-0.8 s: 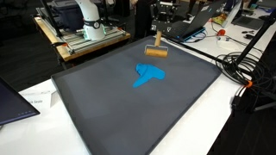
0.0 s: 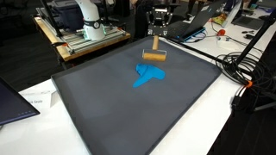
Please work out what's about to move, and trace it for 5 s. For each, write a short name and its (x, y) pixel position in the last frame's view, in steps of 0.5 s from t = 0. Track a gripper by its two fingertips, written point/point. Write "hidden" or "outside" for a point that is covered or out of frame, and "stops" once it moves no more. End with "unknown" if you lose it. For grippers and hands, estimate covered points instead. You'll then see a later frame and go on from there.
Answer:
wooden roller with handle: (155, 51) (152, 51) (150, 49) (154, 46) (160, 45) (168, 46) (171, 48) (172, 49) (174, 51) (176, 52) (174, 50)
gripper: (154, 33)/(162, 33) (152, 33)/(159, 34) (151, 30)/(159, 32) (155, 26)/(163, 28) (160, 25)/(168, 26) (167, 25)/(174, 27) (172, 27)/(178, 29) (175, 29)/(181, 31) (179, 31)/(185, 33) (180, 31)/(187, 32) (176, 30)/(184, 29)

